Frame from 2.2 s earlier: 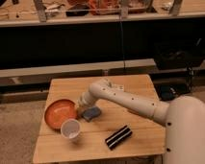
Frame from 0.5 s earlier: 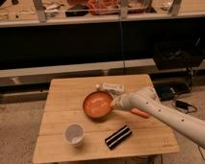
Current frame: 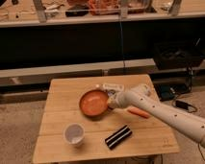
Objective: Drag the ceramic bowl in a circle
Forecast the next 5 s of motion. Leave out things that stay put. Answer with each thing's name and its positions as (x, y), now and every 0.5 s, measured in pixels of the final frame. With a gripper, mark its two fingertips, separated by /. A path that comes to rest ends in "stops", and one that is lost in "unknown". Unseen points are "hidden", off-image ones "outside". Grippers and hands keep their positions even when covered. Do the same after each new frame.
orange ceramic bowl: (94, 103) (91, 103) (98, 99) (109, 101) (105, 110) (95, 109) (92, 107) (99, 106) (106, 105) (90, 108) (81, 105)
blue sponge: (111, 100) (111, 100) (116, 101) (122, 102) (124, 103) (124, 103) (124, 103) (124, 103) (124, 103) hidden (124, 103)
small white bottle: (111, 88) (111, 88) (112, 87) (113, 86) stops
robot's right gripper: (108, 106)/(107, 105) (104, 105)/(103, 105) (110, 103)/(109, 102) (123, 106)/(121, 105) (118, 118)/(117, 117) (108, 118)/(106, 117) (104, 105)/(103, 104) (117, 101)/(115, 100) (118, 111)/(117, 110) (102, 114)/(101, 113) (92, 108)/(91, 107)

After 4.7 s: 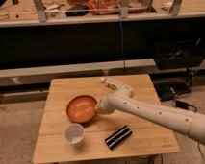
orange ceramic bowl: (82, 109) (80, 103) (98, 98) (111, 100) (109, 106) (90, 113) (82, 109) (94, 101) (106, 99) (102, 107) (88, 113)
blue sponge: hidden (124, 103) (124, 103) (127, 104) (129, 104) hidden (129, 104) (129, 104) (129, 104) (129, 104) hidden
robot's right gripper: (96, 113)/(94, 112) (95, 106)/(93, 106) (111, 104)/(109, 103) (126, 106)/(125, 105) (122, 112)/(121, 111) (102, 119)/(101, 118) (94, 114)/(93, 113) (107, 105)/(105, 105) (120, 104)/(119, 103) (115, 113)/(114, 112) (99, 119)/(98, 118)

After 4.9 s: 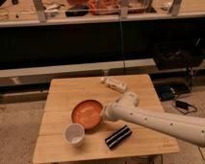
orange ceramic bowl: (88, 115) (89, 106) (91, 99) (96, 103) (98, 113) (94, 118) (92, 107) (95, 98) (104, 101) (106, 109) (92, 112)
robot's right gripper: (101, 119)/(99, 118) (98, 112)/(96, 111) (106, 101)/(105, 101) (111, 104)/(109, 103) (112, 119)/(111, 118) (108, 124)/(106, 123) (106, 110)/(104, 109) (106, 102)/(105, 101) (119, 106)/(118, 105) (122, 117)/(120, 115) (103, 118)/(102, 117)

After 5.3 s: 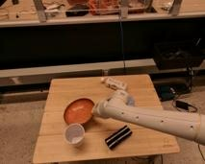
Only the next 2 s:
orange ceramic bowl: (80, 112) (87, 105) (97, 100) (113, 102) (114, 107)
robot's right gripper: (93, 115)/(91, 115) (93, 109)/(91, 108) (111, 104)/(109, 103) (127, 107)/(125, 106) (125, 114)/(123, 113)

